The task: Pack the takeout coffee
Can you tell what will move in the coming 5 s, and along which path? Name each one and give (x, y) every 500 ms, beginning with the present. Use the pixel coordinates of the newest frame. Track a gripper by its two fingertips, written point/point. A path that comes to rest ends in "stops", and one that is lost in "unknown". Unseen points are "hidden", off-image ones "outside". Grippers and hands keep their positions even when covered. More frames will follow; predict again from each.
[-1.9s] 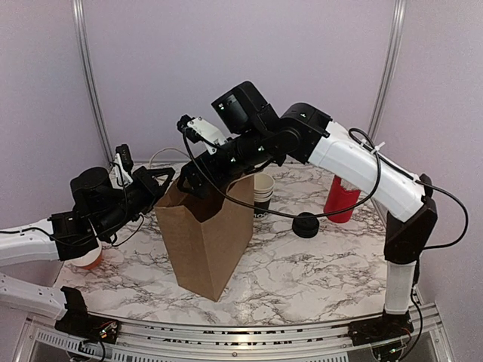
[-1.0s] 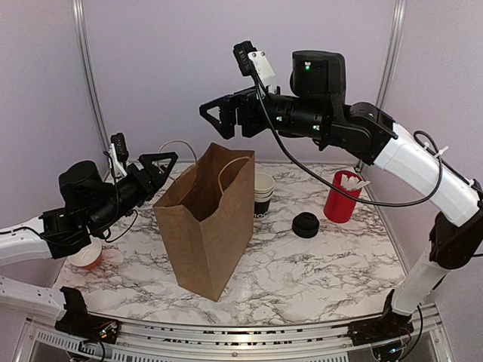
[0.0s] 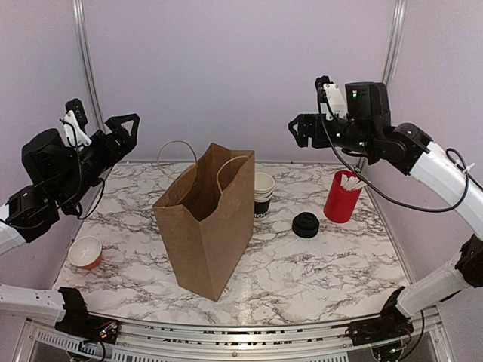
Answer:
white paper-wrapped straw: (349, 198) (349, 198) (349, 198) (349, 198) (349, 198) (348, 198) (348, 194) (351, 183) (358, 160) (354, 124) (301, 111)
robot's left gripper: (114, 136)/(137, 117) (111, 145)/(132, 124) (114, 156)/(134, 135) (113, 158)/(132, 137) stops
robot's right gripper: (290, 126)/(320, 125) (347, 155)/(372, 161) (369, 171)/(382, 179) (369, 170)/(377, 176) (363, 181)/(370, 187) (363, 180)/(369, 185) (364, 175)/(365, 176) (374, 159)/(374, 159) (377, 142)/(377, 142) (380, 108)/(380, 108) (327, 88)/(328, 88)

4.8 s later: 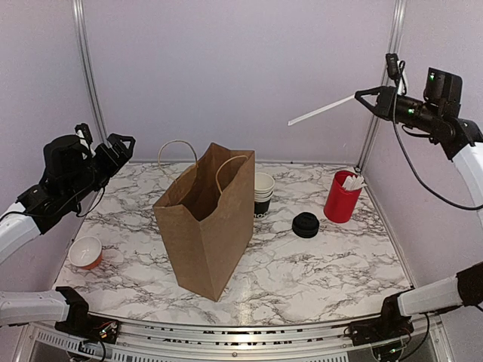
white paper-wrapped straw: (322, 110) (256, 113) (242, 152) hidden hidden hidden hidden hidden hidden hidden hidden
robot's left gripper: (114, 161)/(133, 139) (112, 162)/(131, 140) (112, 162)/(131, 140) (112, 162)/(131, 140) (112, 162)/(131, 140) (111, 165)/(131, 144) (96, 182)/(122, 167) (89, 199)/(117, 188) (80, 207)/(108, 197) (66, 213)/(92, 200) (78, 208)/(104, 199)
robot's right gripper: (354, 95)/(354, 95) (292, 87)/(292, 87) (267, 123)/(267, 123) (260, 128)/(265, 126) (262, 133)/(280, 127) (311, 147)/(340, 142) (340, 196)/(369, 196) (365, 204)/(391, 212) (362, 204)/(387, 209) (362, 198)/(387, 202) (355, 209)/(380, 210)

